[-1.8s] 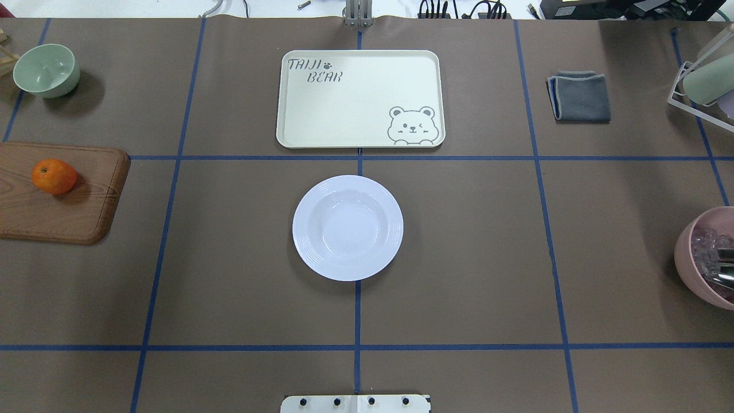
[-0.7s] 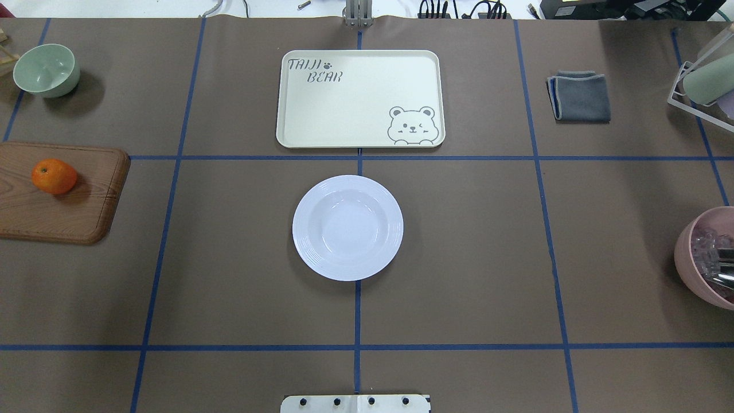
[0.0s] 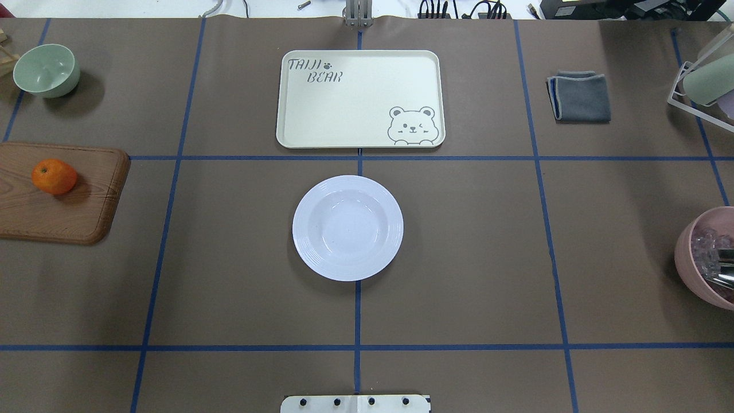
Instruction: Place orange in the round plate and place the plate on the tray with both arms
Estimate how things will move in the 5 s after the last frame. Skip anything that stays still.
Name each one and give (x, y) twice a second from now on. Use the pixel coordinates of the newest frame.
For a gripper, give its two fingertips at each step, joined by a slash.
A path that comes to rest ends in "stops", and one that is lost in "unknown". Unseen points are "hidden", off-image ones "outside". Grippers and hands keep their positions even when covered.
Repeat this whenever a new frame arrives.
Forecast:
orange: (54, 177) (54, 177) (54, 177) (54, 177) (53, 177) (56, 176) (83, 174) (180, 177) (277, 180) (327, 211) (342, 219)
robot's left gripper: outside outside/(18, 175) (1, 161)/(44, 166) (23, 168)/(65, 170) (28, 169)/(69, 171) (37, 168)/(73, 169) (67, 162)/(96, 160) (161, 157)/(190, 148) (261, 178)/(293, 166) (314, 213)/(346, 202) (324, 216)/(354, 205)
robot's right gripper: outside outside (733, 152)/outside (731, 152)/outside (731, 153)/outside (730, 153)/outside (725, 147)/outside (684, 138)/(722, 132) (637, 131)/(677, 126) (602, 129)/(642, 124) (590, 131)/(630, 126)

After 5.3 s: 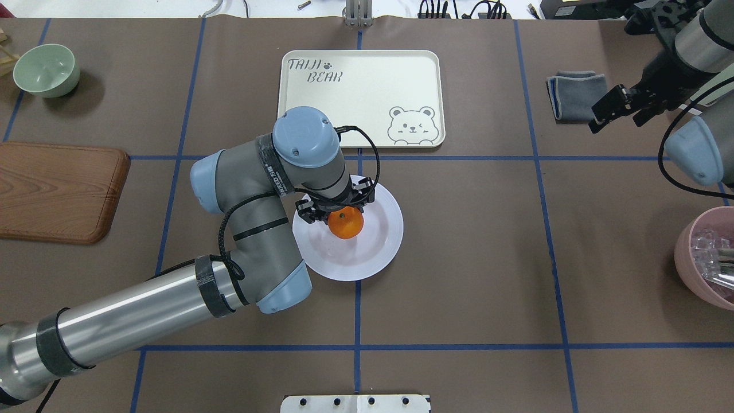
robot's left gripper: (328, 217)/(358, 208) (332, 222)/(363, 212) (321, 216)/(362, 203) (271, 202)/(315, 190) (195, 183)/(244, 178) (138, 160)/(188, 158) (114, 146)/(164, 145) stops
robot's right gripper: (589, 132)/(629, 127) (588, 132)/(628, 126) (583, 129)/(623, 124) (568, 125)/(607, 121) (525, 135)/(565, 136) (457, 170)/(495, 180) (395, 198)/(425, 221) (387, 211)/(405, 239) (385, 221)/(401, 248) (380, 223)/(396, 249) (374, 232)/(384, 248)

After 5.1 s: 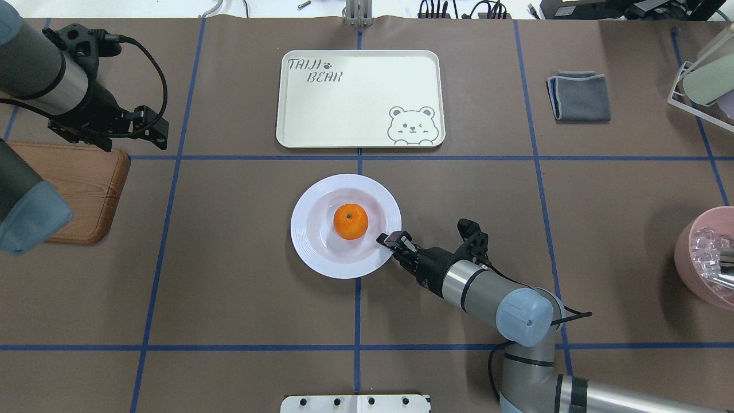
orange: (350, 221) (355, 191) (361, 160) (367, 121) (366, 95) stops
white round plate: (345, 226) (351, 199) (356, 170) (362, 130) (359, 102) (357, 91) stops
robot's left gripper: (112, 145)/(163, 144) (112, 145)/(163, 144) (112, 145)/(163, 144) (113, 145)/(164, 144) (113, 146)/(164, 144) (114, 147)/(164, 145) (115, 147)/(166, 145) (115, 147)/(165, 145) (96, 145)/(147, 147) (30, 132)/(82, 140) outside/(39, 141)
robot's right gripper: (375, 235)/(380, 243) (373, 227)/(374, 230) (387, 182)/(388, 185) (390, 133)/(391, 136) (381, 110)/(382, 112) (374, 99)/(379, 113) (372, 109)/(383, 145) (416, 127)/(426, 164) (484, 99)/(500, 135) (601, 68)/(626, 96) (668, 89)/(704, 93)

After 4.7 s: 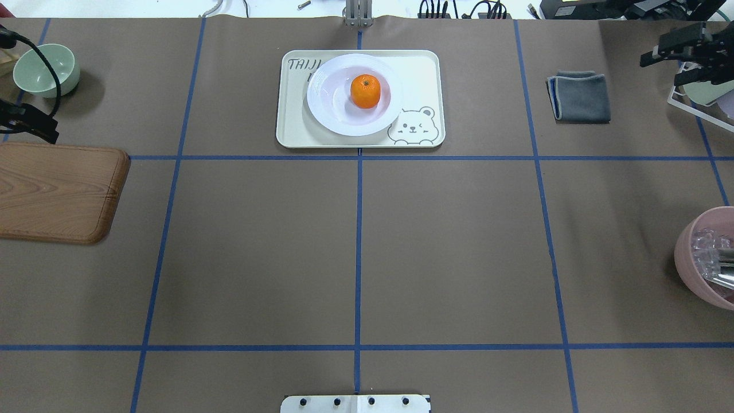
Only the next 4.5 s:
robot's left gripper: (0, 127)/(53, 138) outside/(39, 145) outside/(1, 146) outside outside outside outside outside stops
robot's right gripper: (637, 68)/(667, 87) (694, 110)/(733, 103) (709, 128)/outside (696, 143)/outside (712, 150)/outside (716, 151)/outside (709, 149)/outside (710, 143)/outside (720, 133)/outside outside

